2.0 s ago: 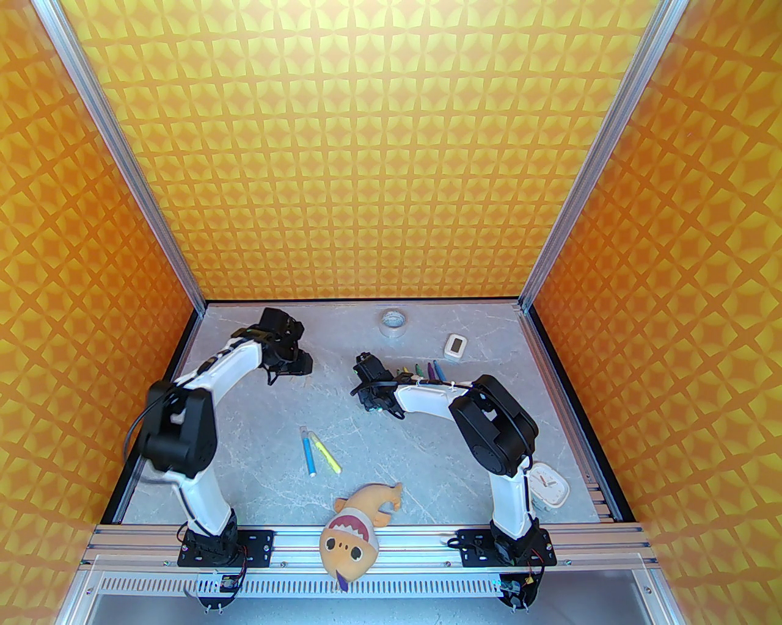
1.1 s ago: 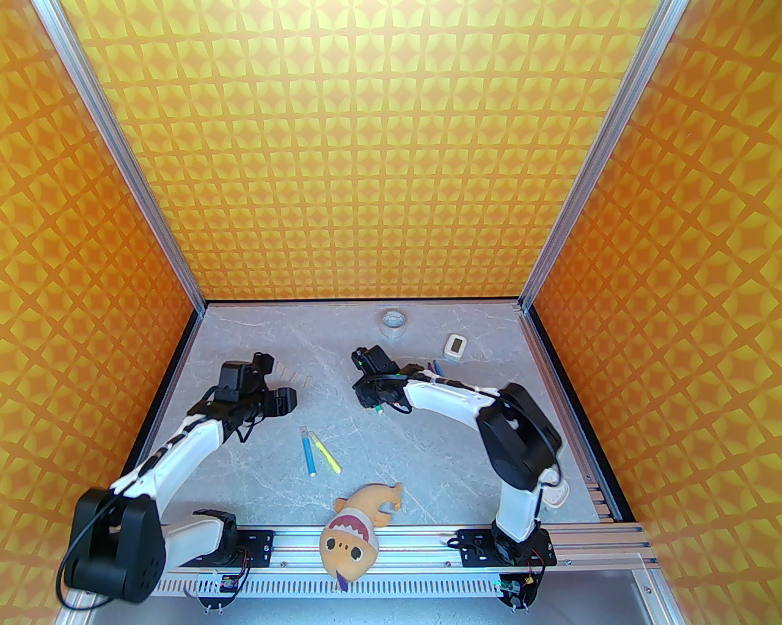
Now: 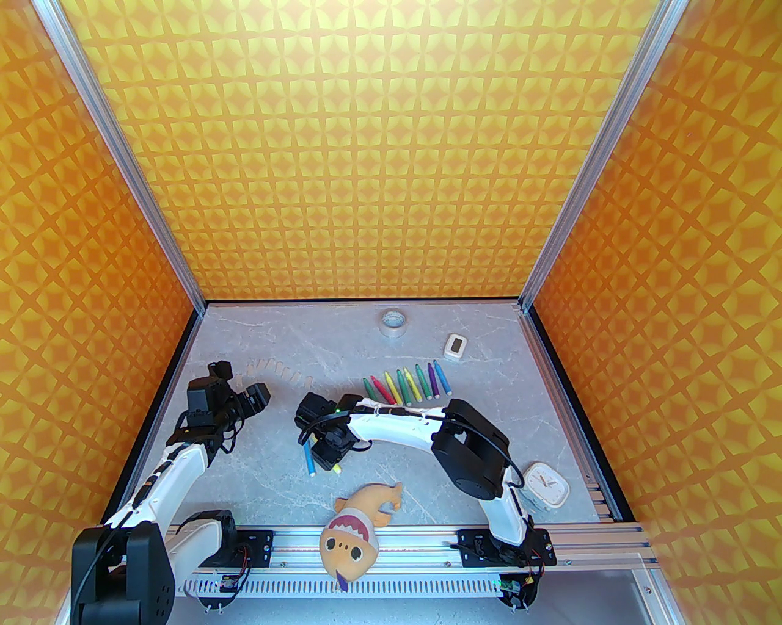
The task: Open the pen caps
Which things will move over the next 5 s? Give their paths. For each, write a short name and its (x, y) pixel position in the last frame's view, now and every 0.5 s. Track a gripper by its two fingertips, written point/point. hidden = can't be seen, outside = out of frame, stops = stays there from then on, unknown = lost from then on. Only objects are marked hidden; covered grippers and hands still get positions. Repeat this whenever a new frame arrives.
yellow pen: (326, 454) (328, 452) (333, 445) (335, 434) (333, 422) (330, 410) (330, 406) (331, 403) (331, 400) (330, 399) (345, 417)
clear pen cap: (313, 436) (312, 436) hidden hidden hidden (319, 387) (319, 385) (320, 383) (319, 380) (318, 378) (310, 361)
left gripper: (253, 383)/(266, 391) (253, 383)/(266, 391) (256, 382)/(269, 389) (269, 381)/(281, 389) (287, 382)/(298, 390) (305, 382)/(315, 392) (311, 381)/(319, 390) (314, 379)/(320, 387) (316, 378)/(320, 383) (315, 376)/(319, 381) (309, 358)/(313, 364)
right gripper: (318, 460)/(334, 450) (323, 457)/(333, 450) (329, 448)/(337, 443) (332, 438)/(339, 433) (330, 427)/(338, 423) (329, 416)/(336, 412) (329, 412)/(337, 409) (330, 410)/(337, 407) (329, 408)/(336, 404) (330, 408)/(337, 404) (343, 426)/(351, 422)

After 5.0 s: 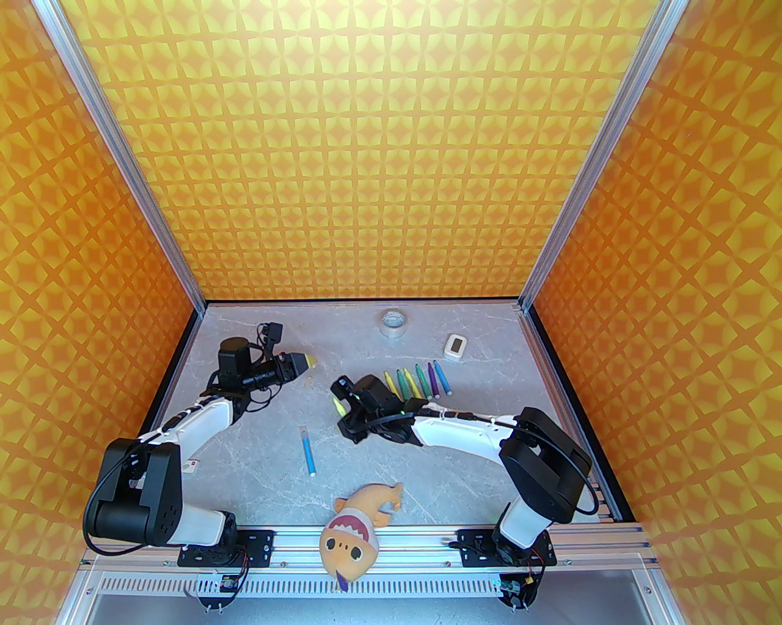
yellow pen: (345, 417) (357, 410) (361, 404) stops
clear pen cap: (310, 361) (310, 358) (320, 377) (315, 389) stops
left gripper: (309, 358)/(313, 364) (308, 354)/(312, 361) (316, 374)/(321, 379) (311, 386)/(318, 389) (308, 384)/(320, 387) (307, 381)/(321, 384) (308, 370)/(321, 374) (279, 382)/(292, 390) (265, 384)/(278, 393) (263, 377)/(277, 386) (263, 376)/(276, 384)
right gripper: (343, 426)/(351, 422) (353, 416)/(360, 413) (357, 409)/(365, 405) (360, 405)/(368, 401) (360, 405)/(370, 400) (358, 406)/(371, 399) (357, 405)/(370, 398) (328, 426)/(343, 418) (302, 448)/(318, 442) (301, 464)/(314, 459) (307, 461)/(314, 457)

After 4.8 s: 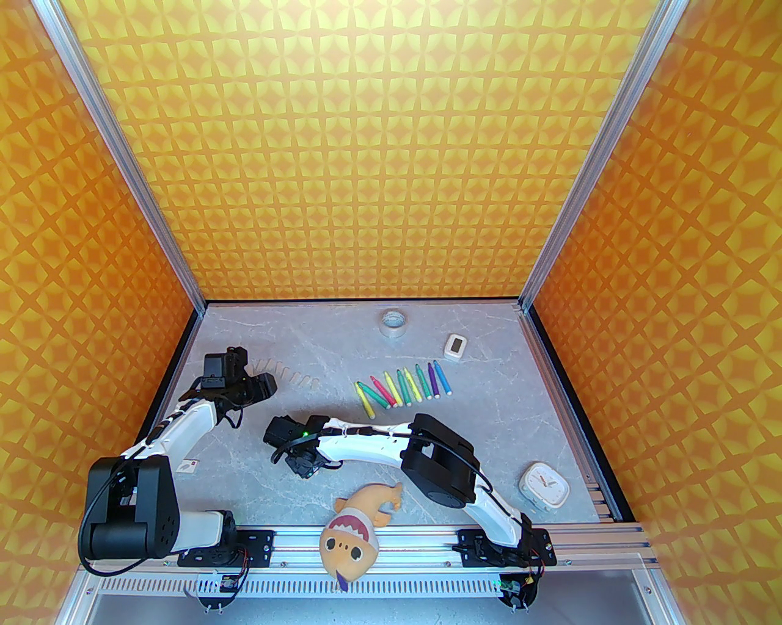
blue pen: (307, 455) (313, 447) (330, 434) (331, 421) (331, 411) (332, 406) (334, 405) (335, 404) stops
clear pen cap: hidden hidden (318, 419) (318, 403) (319, 391) (320, 387) (323, 386) (324, 384) (326, 382) stops
left gripper: (263, 376)/(276, 384) (265, 375)/(278, 384) (277, 371)/(290, 380) (295, 370)/(307, 380) (308, 371)/(319, 381) (314, 372)/(324, 383) (318, 374)/(326, 384) (319, 374)/(328, 384) (324, 375)/(328, 384) stops
right gripper: (304, 464)/(312, 460) (314, 455)/(321, 451) (331, 442)/(339, 438) (332, 429)/(339, 425) (332, 420)/(340, 417) (334, 417)/(341, 414) (334, 416)/(341, 413) (335, 414)/(342, 410) (333, 408)/(340, 404) stops

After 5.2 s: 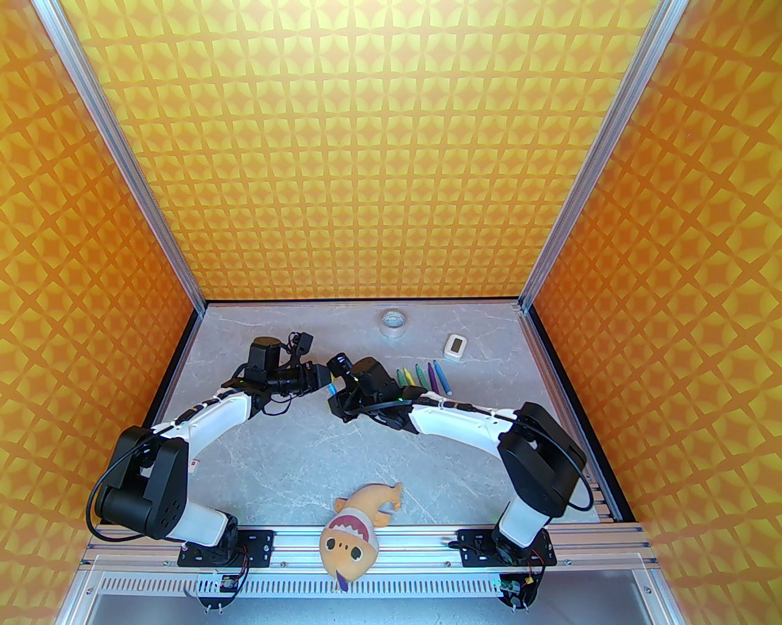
blue pen: (338, 400) (351, 418) (353, 414) (355, 406) stops
clear pen cap: (329, 377) (319, 362) (314, 361) (318, 375) (325, 384) (328, 387) stops
left gripper: (328, 374)/(331, 380) (317, 357)/(321, 363) (311, 357)/(316, 363) (316, 371)/(320, 376) (322, 381)/(326, 385) (323, 382)/(330, 385) (321, 382)/(332, 385) (308, 379)/(320, 383) (288, 373)/(300, 380) (255, 375)/(272, 381) (240, 380)/(262, 383)
right gripper: (337, 408)/(345, 404) (349, 425)/(357, 421) (352, 423)/(359, 419) (353, 412)/(360, 409) (354, 407)/(362, 404) (353, 406)/(363, 401) (351, 405)/(365, 397) (350, 398)/(365, 389) (350, 387)/(363, 378) (408, 373)/(430, 367) (454, 375)/(499, 379)

